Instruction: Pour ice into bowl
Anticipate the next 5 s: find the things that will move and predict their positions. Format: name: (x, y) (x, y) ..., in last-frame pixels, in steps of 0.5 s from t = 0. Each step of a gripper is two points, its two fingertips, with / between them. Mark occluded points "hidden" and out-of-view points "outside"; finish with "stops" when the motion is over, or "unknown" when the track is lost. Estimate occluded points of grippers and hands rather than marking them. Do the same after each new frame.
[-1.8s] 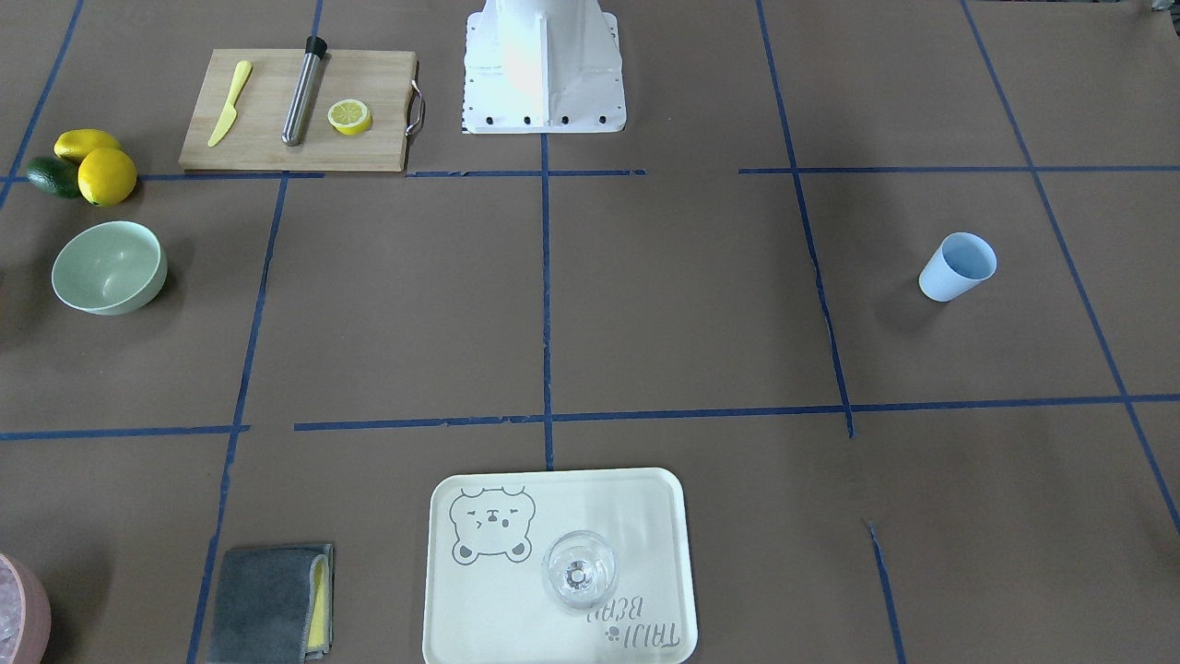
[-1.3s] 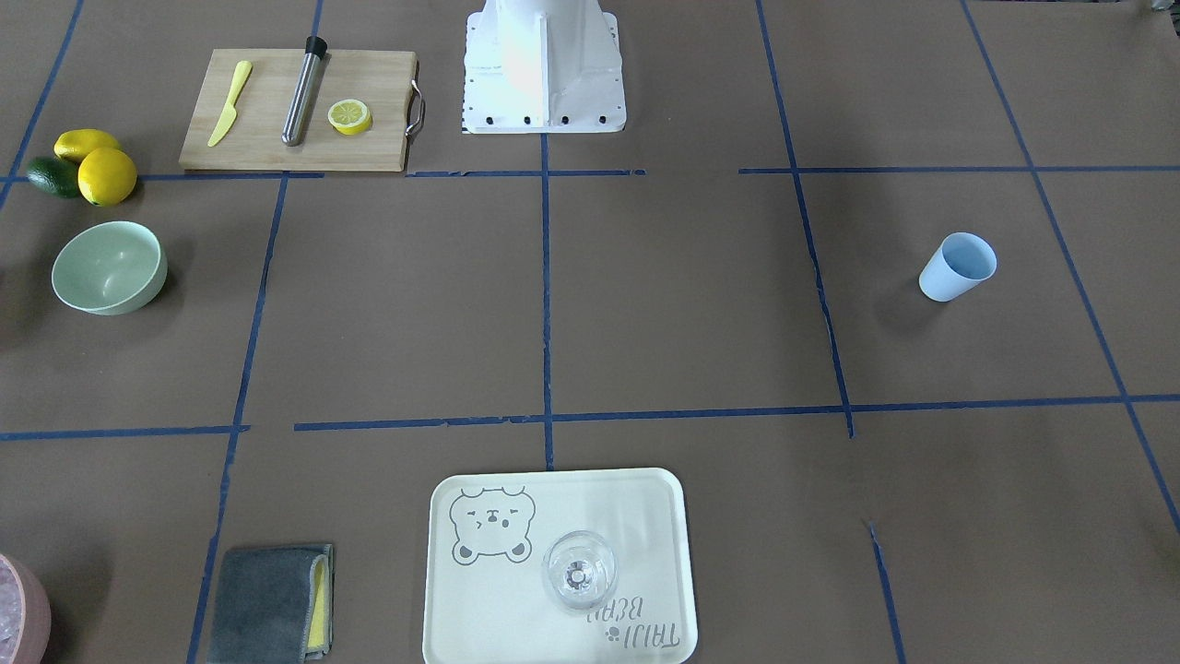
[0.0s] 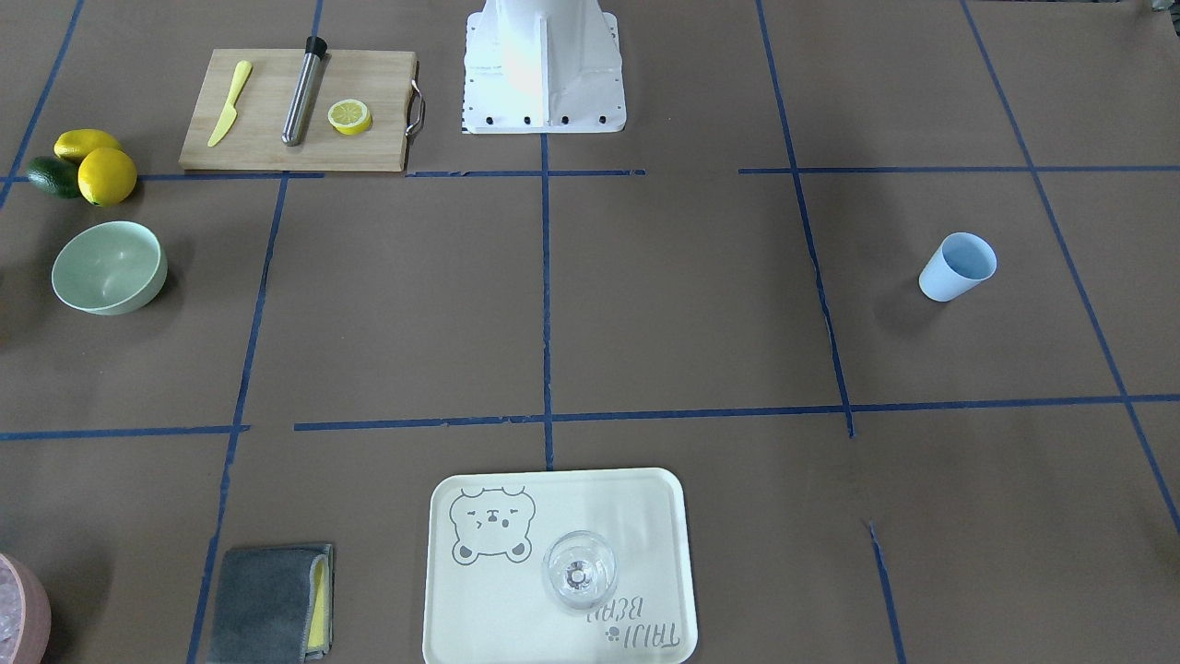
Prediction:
pale green bowl: (109, 267) (109, 267) (109, 267) (109, 267) (190, 264) (323, 258) (457, 252) (539, 257) (605, 265) (637, 270) (635, 270)
robot's left gripper: outside outside outside outside outside outside outside outside/(1163, 216) outside/(1144, 227) (1142, 260)/(1074, 238) (1105, 240)/(1041, 225)
robot's right gripper: outside (74, 273)/(8, 285) (107, 268)/(46, 278) (99, 275)/(53, 281) (88, 280)/(84, 280) (184, 279)/(181, 279) (405, 264)/(402, 265) (553, 246)/(550, 246) (594, 261)/(590, 261) (625, 258)/(576, 256) (559, 251)/(501, 247)

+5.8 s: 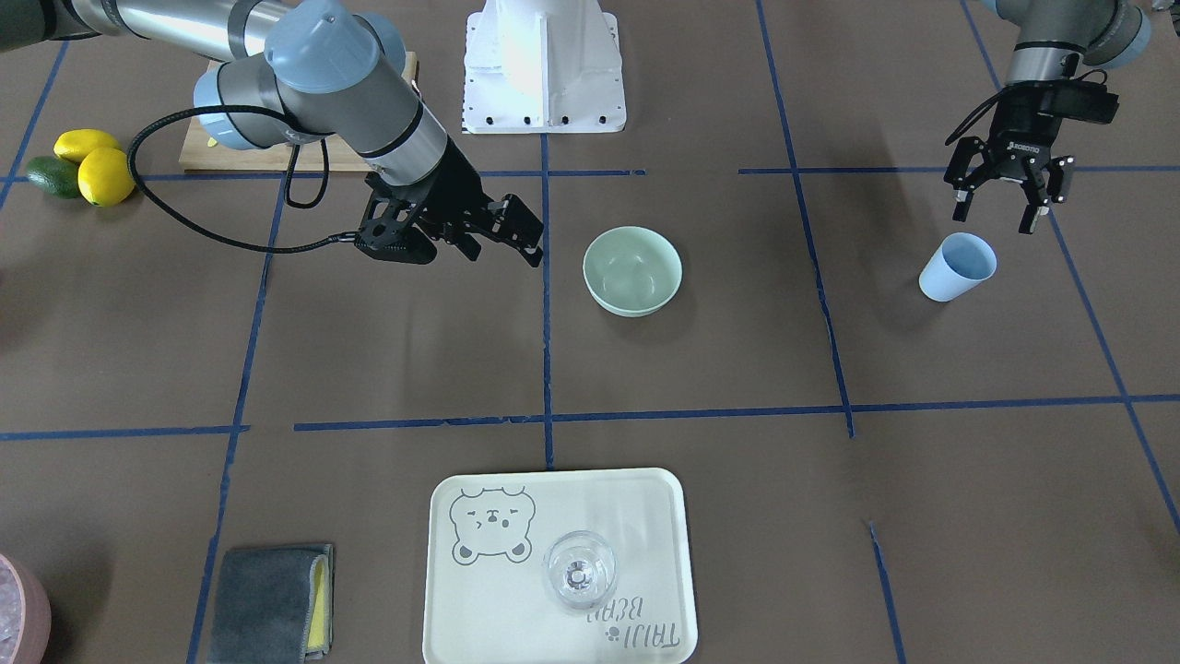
light blue cup: (957, 266) (957, 266) (957, 266) (957, 266) (957, 266) (959, 267) (965, 270) (918, 263) (855, 253) (792, 242) (751, 245)
robot's left gripper: (1024, 234)/(961, 223) (1001, 230)/(940, 222) (983, 237)/(926, 231) (975, 247)/(918, 242) (981, 255)/(923, 252) (989, 275)/(931, 275) (986, 290)/(930, 292) (981, 301)/(935, 304) (934, 293)/(882, 293) (822, 277)/(768, 273) (708, 265)/(664, 265)
robot's right gripper: (535, 259)/(479, 254) (532, 260)/(475, 255) (432, 269)/(377, 261) (387, 265)/(333, 259) (382, 263)/(328, 257) (381, 262)/(327, 256) (384, 261)/(330, 256) (385, 263)/(332, 257) (387, 262)/(333, 257) (378, 266)/(325, 259) (348, 278)/(297, 266)

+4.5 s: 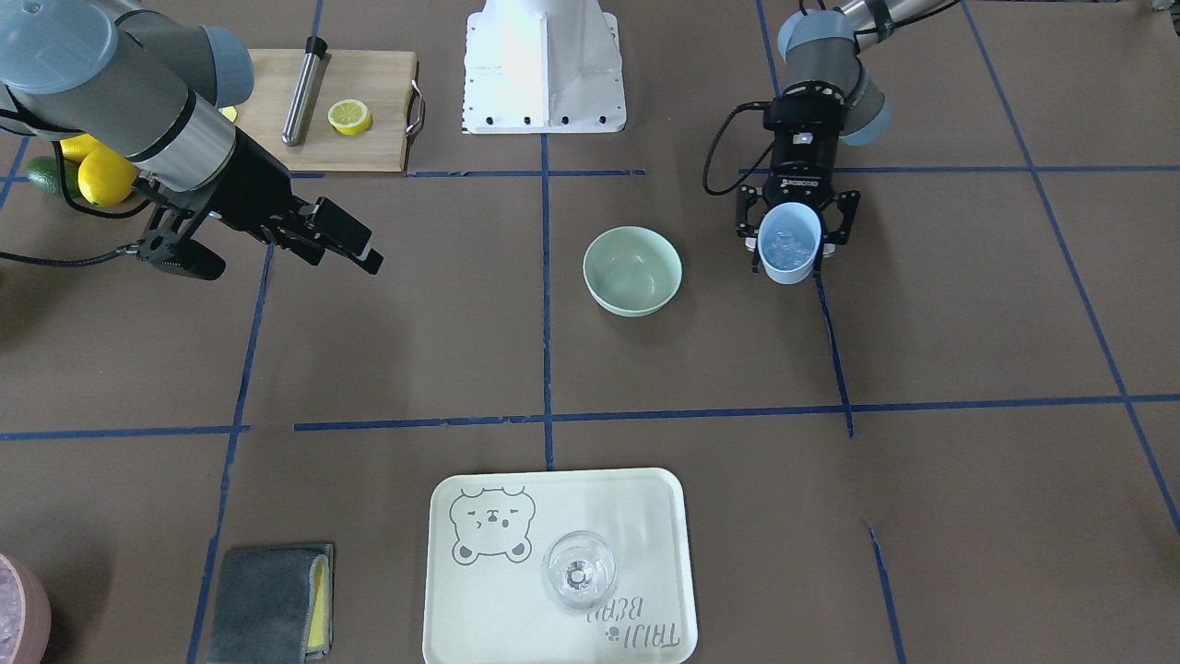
light blue cup: (789, 242) (748, 245) (708, 248) (696, 247) (695, 245) (695, 232) (731, 225) (813, 227) (907, 232) (972, 245) (1007, 265)
clear ice cubes: (787, 249) hidden hidden hidden (631, 286) stops
robot's left gripper: (814, 276)/(760, 272) (706, 264)/(663, 265) (699, 269)/(689, 273) (693, 273)/(708, 273) (688, 268)/(709, 265) (695, 257)/(703, 254) (745, 250)/(721, 246) (826, 243)/(779, 244) (916, 255)/(865, 250) (1026, 266)/(971, 266) (1034, 293)/(985, 296)
robot's right gripper: (377, 266)/(324, 259) (347, 278)/(295, 266) (340, 286)/(289, 272) (345, 290)/(294, 276) (348, 296)/(297, 281) (392, 293)/(340, 281) (412, 289)/(358, 279) (414, 282)/(361, 273) stops

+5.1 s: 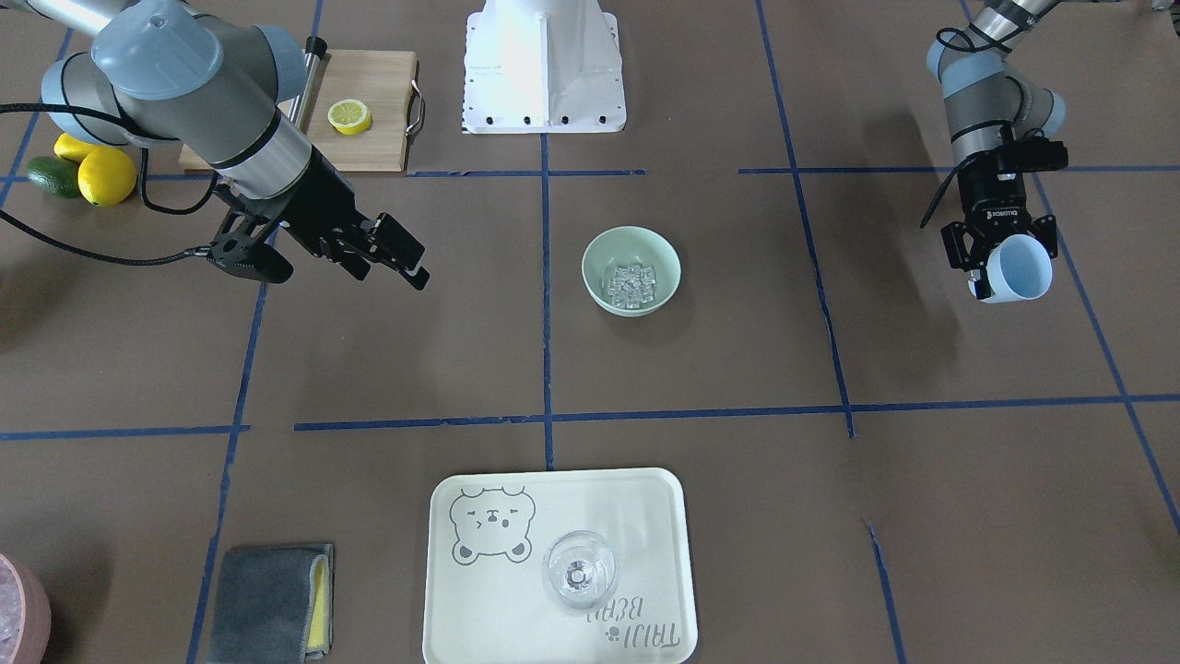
light blue cup: (1014, 269) (994, 268) (973, 266) (960, 262) (956, 258) stops
robot's left gripper: (1035, 295)/(987, 299) (1021, 299)/(976, 302) (988, 292)/(944, 294) (974, 287)/(929, 288) (990, 277)/(929, 278) (974, 250)/(913, 238) (985, 222)/(926, 203) (1011, 207)/(957, 183) (1040, 222)/(983, 197) stops
robot's right gripper: (422, 283)/(369, 274) (423, 281)/(369, 273) (425, 280)/(371, 272) (426, 280)/(372, 272) (427, 278)/(374, 270) (429, 276)/(375, 268) (437, 268)/(384, 260) (484, 231)/(430, 228) (549, 212)/(495, 209) (606, 250)/(549, 243) (606, 261)/(563, 258)

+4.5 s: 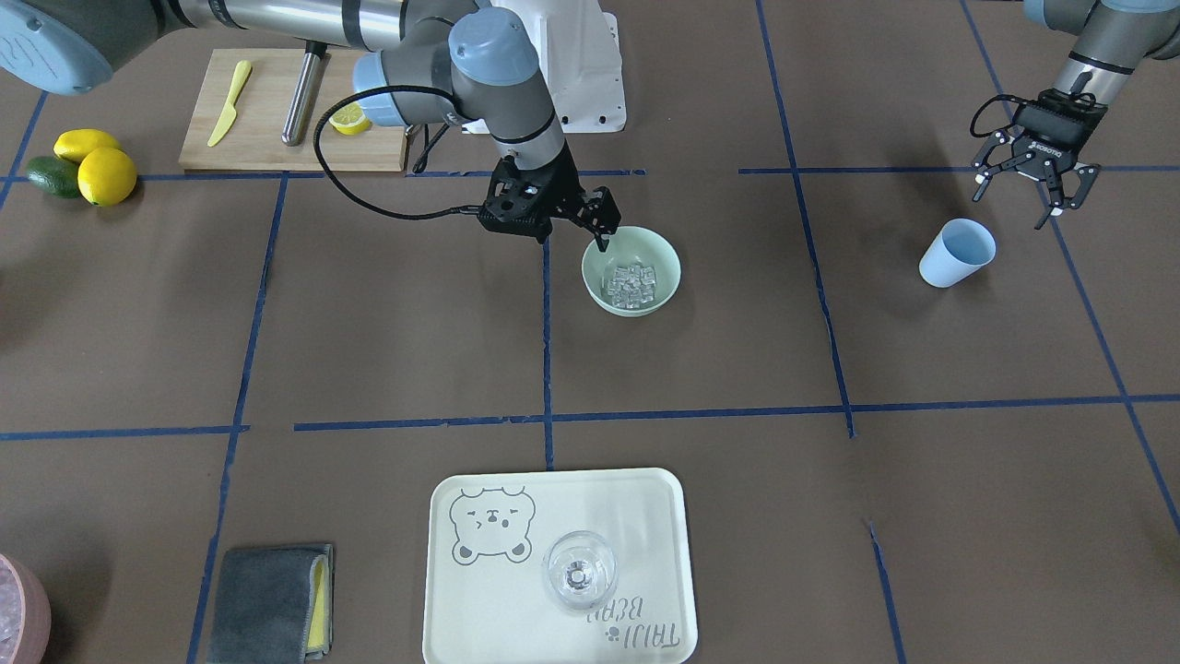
pale green bowl: (632, 271) (630, 270) (582, 269) (429, 266) (293, 271) (168, 280) (156, 286) (154, 293) stops
clear ice cubes: (631, 286) (628, 285) (583, 282) (439, 277) (310, 279) (190, 285) (177, 292) (174, 300) stops
robot's left gripper: (1036, 228)/(978, 203) (1035, 230)/(978, 204) (1037, 230)/(980, 205) (1038, 231)/(980, 206) (1035, 231)/(978, 206) (1033, 231)/(976, 206) (1072, 238)/(1010, 212) (1133, 247)/(1068, 220) outside/(1129, 208) (1176, 201)/(1120, 187) outside/(1148, 178)
robot's right gripper: (606, 251)/(550, 244) (605, 262)/(564, 259) (568, 265)/(565, 265) (417, 266)/(414, 266) (197, 282)/(194, 282) (122, 289)/(119, 289) (116, 311)/(113, 311) (119, 311)/(85, 319) outside outside outside

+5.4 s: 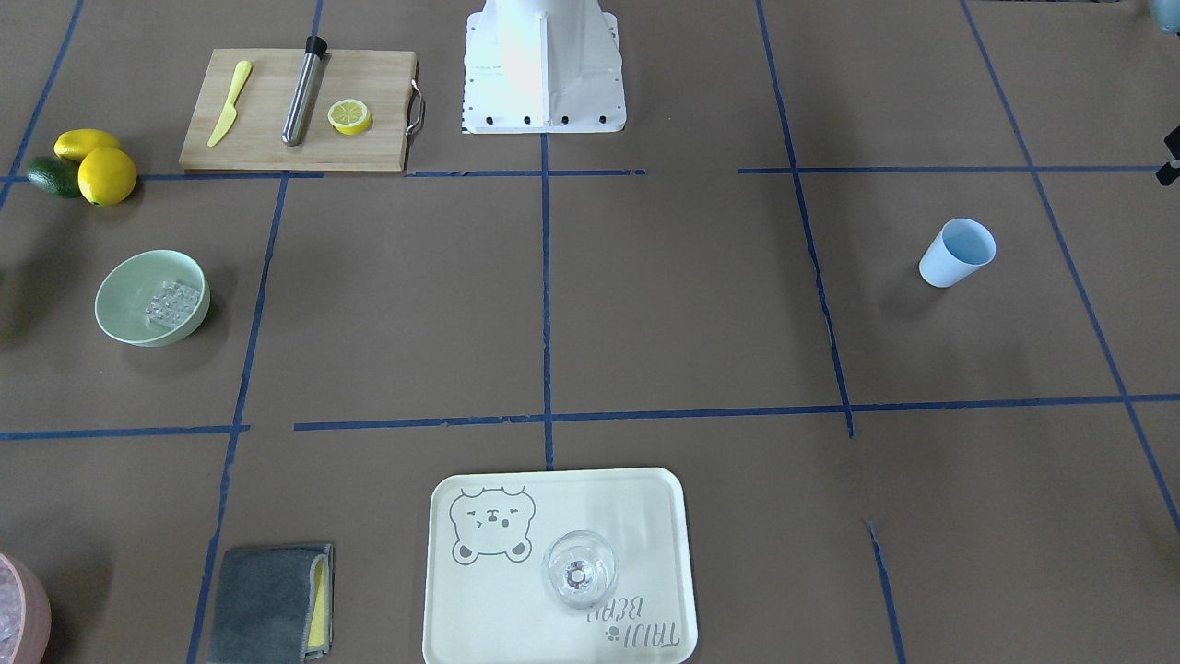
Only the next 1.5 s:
robot's left gripper: outside/(1167, 180) outside/(1178, 171) outside outside

